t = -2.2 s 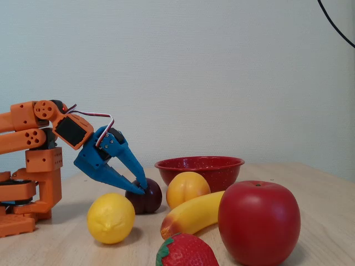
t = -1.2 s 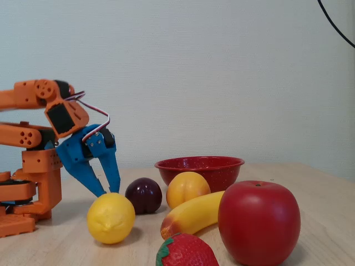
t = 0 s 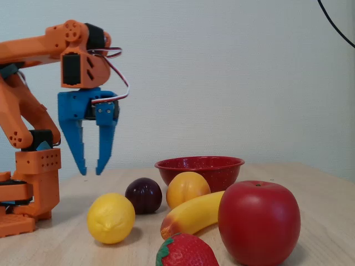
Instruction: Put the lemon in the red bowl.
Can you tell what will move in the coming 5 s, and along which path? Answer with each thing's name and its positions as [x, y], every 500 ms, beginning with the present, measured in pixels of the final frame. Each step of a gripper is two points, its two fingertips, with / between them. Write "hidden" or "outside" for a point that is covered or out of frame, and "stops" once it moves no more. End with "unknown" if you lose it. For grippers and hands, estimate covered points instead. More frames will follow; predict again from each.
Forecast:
blue robot gripper: [84, 175]/[98, 175] [80, 183]/[121, 174] [76, 191]/[145, 173] [74, 202]/[161, 175] [77, 216]/[165, 182] [80, 229]/[170, 188] [84, 239]/[175, 193] [87, 243]/[177, 196] [86, 243]/[173, 201] [84, 243]/[163, 212] [82, 244]/[153, 223]

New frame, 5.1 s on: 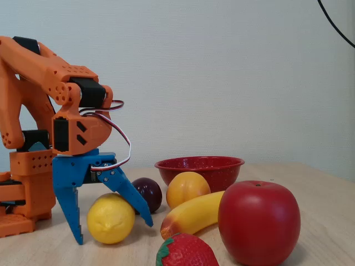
yellow lemon: [111, 218] [108, 219] [105, 219] [104, 203] [130, 157] [168, 117] [184, 122] [188, 149] [188, 163] [187, 174] [185, 176]
blue robot gripper: [82, 244]/[151, 226] [82, 244]/[147, 227] [83, 243]/[143, 229] [82, 224]/[141, 217] [112, 178]/[167, 170] [158, 140]/[199, 119] [178, 143]/[209, 117] [184, 167]/[208, 142] [183, 150]/[198, 134] [182, 123]/[187, 116] [161, 139]/[166, 134]

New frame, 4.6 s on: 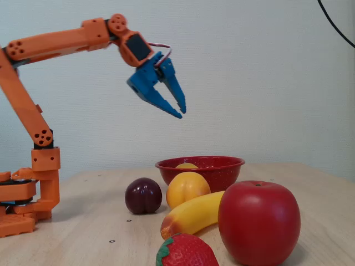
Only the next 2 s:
blue robot gripper: [181, 117]/[185, 113] [157, 148]/[162, 142] [147, 180]/[150, 174] [148, 189]/[150, 183] [144, 194]/[146, 188]

